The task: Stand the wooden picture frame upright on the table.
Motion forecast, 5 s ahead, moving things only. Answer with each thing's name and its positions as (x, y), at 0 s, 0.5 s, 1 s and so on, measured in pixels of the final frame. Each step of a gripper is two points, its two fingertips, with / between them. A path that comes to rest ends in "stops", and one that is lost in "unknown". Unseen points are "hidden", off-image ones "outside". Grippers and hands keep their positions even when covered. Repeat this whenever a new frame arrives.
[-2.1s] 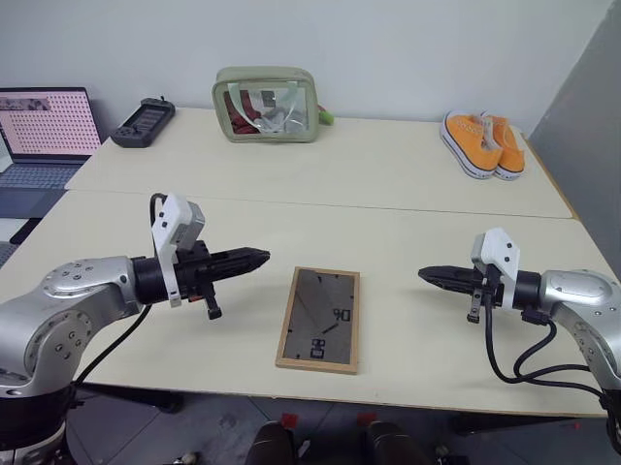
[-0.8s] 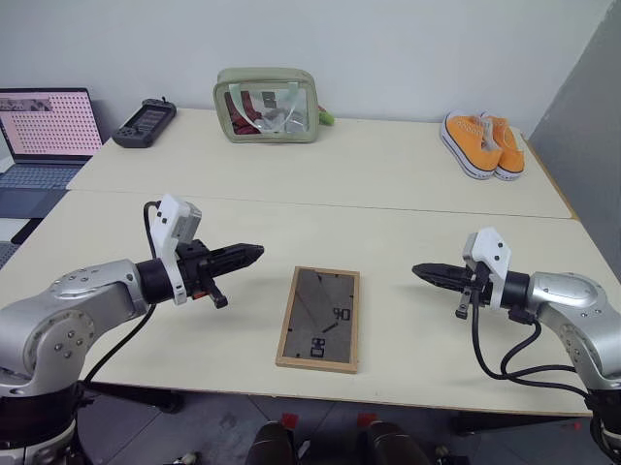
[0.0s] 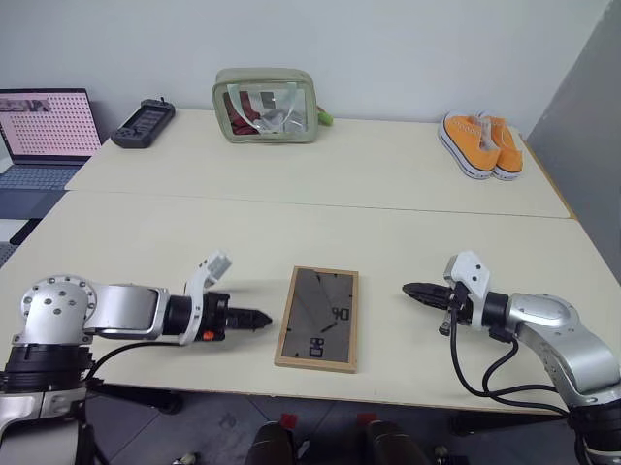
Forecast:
wooden picture frame: (320, 319) (320, 319) (320, 319) (320, 319) (320, 319) (318, 318) (316, 318) (316, 319) (316, 319) (313, 317) (304, 312)
left gripper: (272, 320)/(266, 325) (280, 335)/(273, 339) (278, 323)/(271, 328) (291, 324)/(281, 331) (299, 326)/(287, 332) (304, 327)/(289, 333) (305, 326)/(289, 333) (302, 336)/(289, 343) (300, 353)/(291, 359) (303, 350)/(292, 356) (302, 342)/(292, 350)
right gripper: (403, 288)/(406, 290) (387, 288)/(390, 291) (389, 288)/(392, 291) (393, 292)/(395, 294) (379, 302)/(383, 304) (358, 306)/(362, 307) (357, 304)/(360, 305) (368, 314)/(372, 315) (366, 323)/(370, 324) (350, 322)/(354, 324) (341, 316)/(344, 318)

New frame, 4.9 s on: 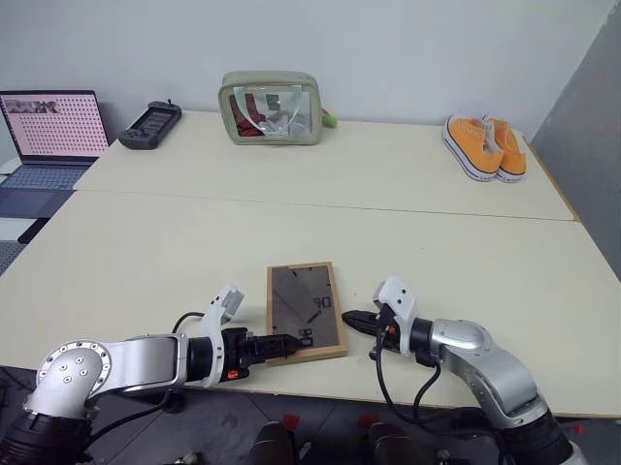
wooden picture frame: (305, 312) (302, 310) (308, 303) (313, 298) (303, 255) (313, 195) (336, 180) (345, 187) (343, 179) (341, 172) (354, 162)
left gripper: (302, 343)/(292, 351) (303, 338)/(294, 346) (299, 323)/(292, 331) (302, 315)/(295, 324) (289, 268)/(284, 276) (298, 224)/(292, 232) (317, 214)/(311, 222) (326, 220)/(319, 228) (325, 212)/(318, 219) (323, 203)/(317, 211) (335, 195)/(329, 202)
right gripper: (342, 316)/(344, 318) (338, 318)/(342, 319) (342, 319)/(345, 320) (345, 317)/(348, 319) (361, 303)/(365, 305) (401, 228)/(405, 230) (353, 175)/(370, 160) (349, 180)/(363, 167) (352, 177)/(368, 165) (355, 173)/(373, 163) (390, 207)/(406, 189)

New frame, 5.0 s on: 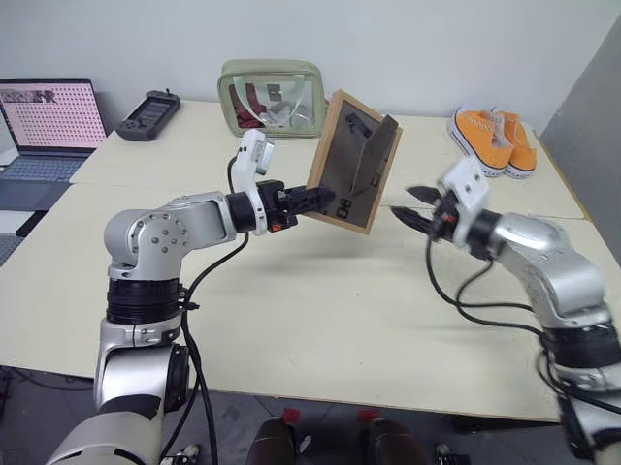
wooden picture frame: (354, 162) (337, 193) (346, 227) (350, 227) (356, 228) (358, 220) (356, 218) (353, 223) (349, 229) (346, 193) (351, 208)
left gripper: (335, 195)/(329, 202) (319, 216)/(313, 223) (328, 241)/(321, 247) (332, 242)/(325, 248) (338, 243)/(330, 249) (338, 234)/(330, 241) (337, 233)/(328, 241) (332, 235)/(318, 240) (327, 236)/(307, 238) (283, 226)/(250, 217) (262, 235)/(226, 224)
right gripper: (390, 207)/(406, 189) (416, 223)/(436, 182) (384, 232)/(393, 200) (381, 233)/(387, 198) (382, 224)/(379, 190) (384, 214)/(379, 190) (382, 212)/(378, 188) (380, 216)/(375, 194) (376, 221)/(371, 201) (354, 223)/(363, 205) (348, 246)/(359, 233)

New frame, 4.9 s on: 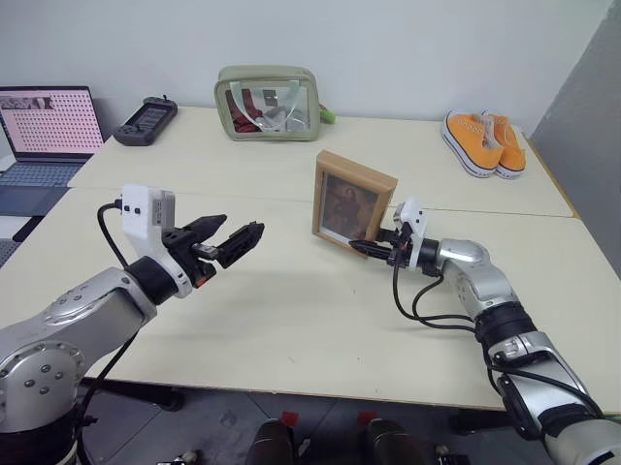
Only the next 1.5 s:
wooden picture frame: (351, 204) (351, 224) (355, 224) (360, 223)
left gripper: (264, 225)/(228, 216) (253, 275)/(219, 257) (260, 272)/(229, 251) (279, 255)/(249, 232)
right gripper: (348, 242)/(359, 230) (348, 260)/(360, 249) (349, 263)/(362, 248) (393, 259)/(406, 238)

